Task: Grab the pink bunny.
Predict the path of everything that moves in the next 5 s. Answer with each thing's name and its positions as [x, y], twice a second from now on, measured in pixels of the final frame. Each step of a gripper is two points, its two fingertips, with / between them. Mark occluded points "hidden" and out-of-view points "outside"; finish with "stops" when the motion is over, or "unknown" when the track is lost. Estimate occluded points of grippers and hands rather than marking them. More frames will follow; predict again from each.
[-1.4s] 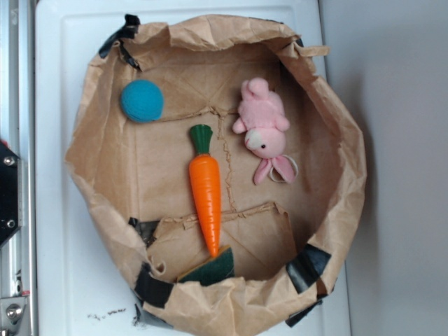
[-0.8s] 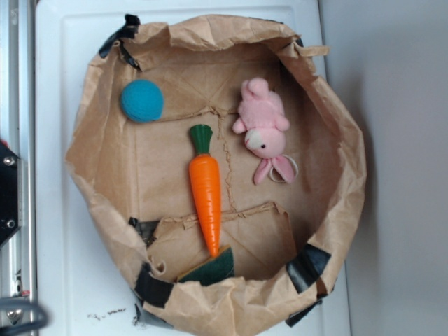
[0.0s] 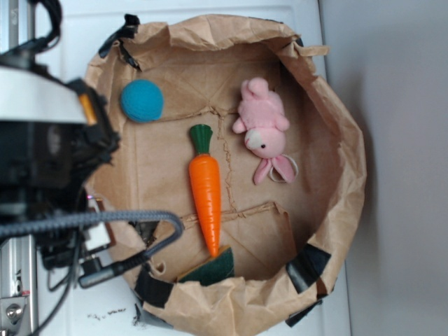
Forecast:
black robot gripper: [74, 112]/[74, 192] [76, 117]/[76, 195] [77, 118]/[77, 196] [155, 111]/[157, 191] [232, 106]/[237, 181] [243, 107]/[247, 177] [251, 104]/[265, 171] [253, 104]/[289, 158] [250, 98]/[298, 145] [222, 89]/[269, 135] [228, 89]/[274, 133]

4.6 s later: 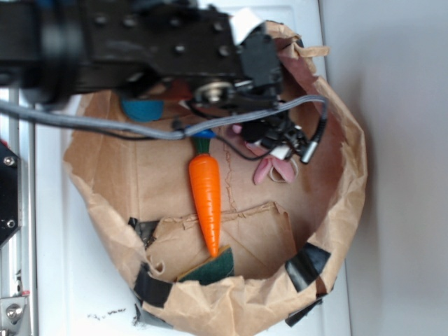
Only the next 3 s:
pink plush bunny: [264, 128] [264, 128] [270, 132] [271, 136] [272, 141] [238, 119] [209, 102]
black robot gripper: [214, 87]/[259, 133] [232, 89]/[278, 133] [252, 106]/[295, 144] [258, 115]/[291, 145] [265, 124]/[286, 146] [232, 98]/[255, 121] [205, 78]/[228, 105]

